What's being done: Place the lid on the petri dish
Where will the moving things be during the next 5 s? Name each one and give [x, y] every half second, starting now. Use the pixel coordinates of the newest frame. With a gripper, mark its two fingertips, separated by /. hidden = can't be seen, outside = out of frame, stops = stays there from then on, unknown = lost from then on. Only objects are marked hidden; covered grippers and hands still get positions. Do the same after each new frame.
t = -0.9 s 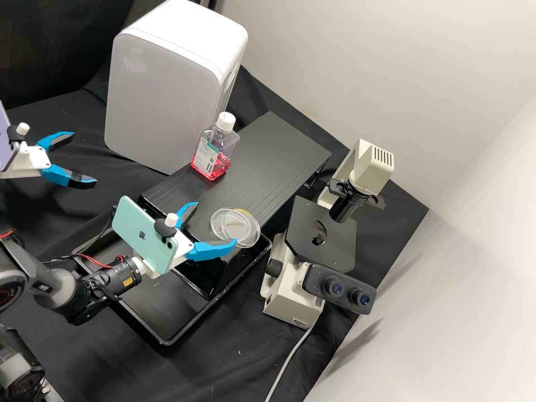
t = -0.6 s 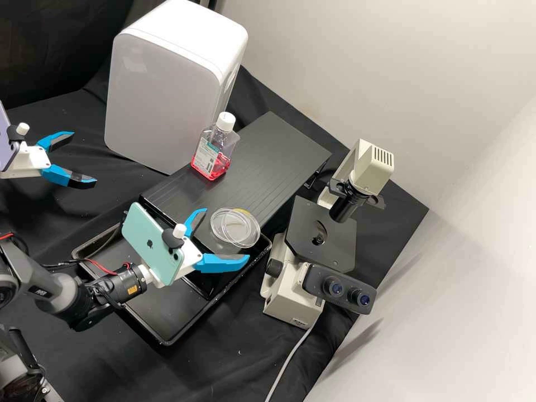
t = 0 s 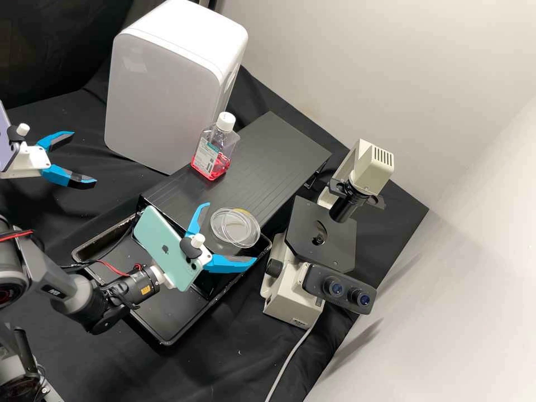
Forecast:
right gripper: [210, 203]/[257, 260] [205, 200]/[253, 254] [196, 197]/[245, 248] [197, 193]/[246, 244] [198, 192]/[247, 243] [204, 195]/[252, 248] [204, 186]/[254, 240] [207, 192]/[252, 244] [212, 195]/[257, 248] [218, 197]/[262, 251] [224, 200]/[267, 255]

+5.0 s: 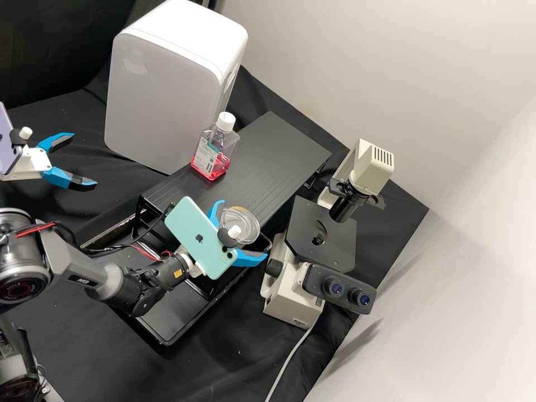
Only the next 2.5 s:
right gripper: [224, 200]/[267, 255] [228, 203]/[266, 251] [233, 205]/[264, 247] [237, 209]/[262, 243] [234, 209]/[259, 243] [232, 209]/[257, 243]

